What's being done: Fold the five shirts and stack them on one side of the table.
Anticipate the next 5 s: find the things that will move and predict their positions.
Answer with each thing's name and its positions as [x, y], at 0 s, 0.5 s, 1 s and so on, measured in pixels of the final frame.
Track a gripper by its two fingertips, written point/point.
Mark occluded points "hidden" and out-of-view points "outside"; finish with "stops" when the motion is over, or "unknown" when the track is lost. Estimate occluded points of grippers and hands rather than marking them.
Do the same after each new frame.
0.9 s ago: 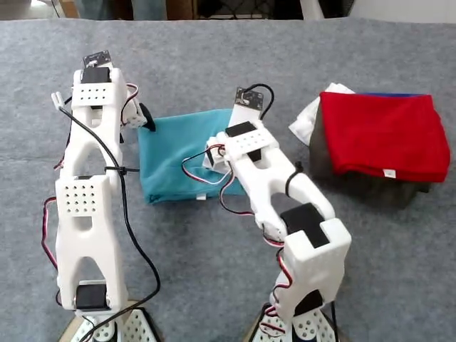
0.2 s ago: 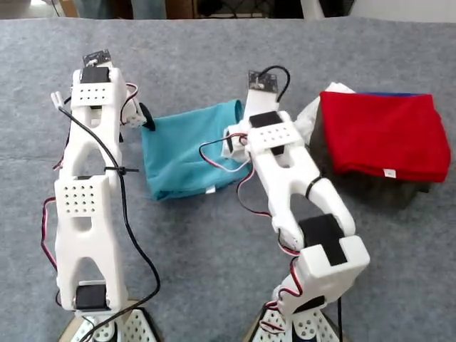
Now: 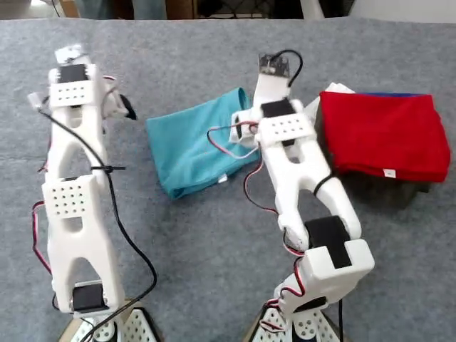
folded teal shirt: [205, 143] [269, 113] [333, 110] [370, 117] [381, 129] [386, 138] stops
left gripper: [135, 119]/[132, 119] [113, 111]/[110, 112] [112, 109]/[108, 110] [118, 112]/[115, 112] [124, 118]/[120, 118] [124, 127]/[121, 127] [108, 141]/[104, 142] [105, 160]/[100, 161] [112, 209]/[107, 209] [116, 242]/[111, 242] [114, 249]/[109, 249]
right gripper: [252, 131]/[255, 134] [310, 101]/[314, 104] [378, 100]/[381, 104] [421, 118]/[424, 122] [432, 131]/[435, 136] [429, 142]/[434, 147] [398, 153]/[405, 158] [349, 182]/[356, 185] [304, 204]/[310, 205] [277, 220]/[282, 221] [278, 226]/[283, 226]

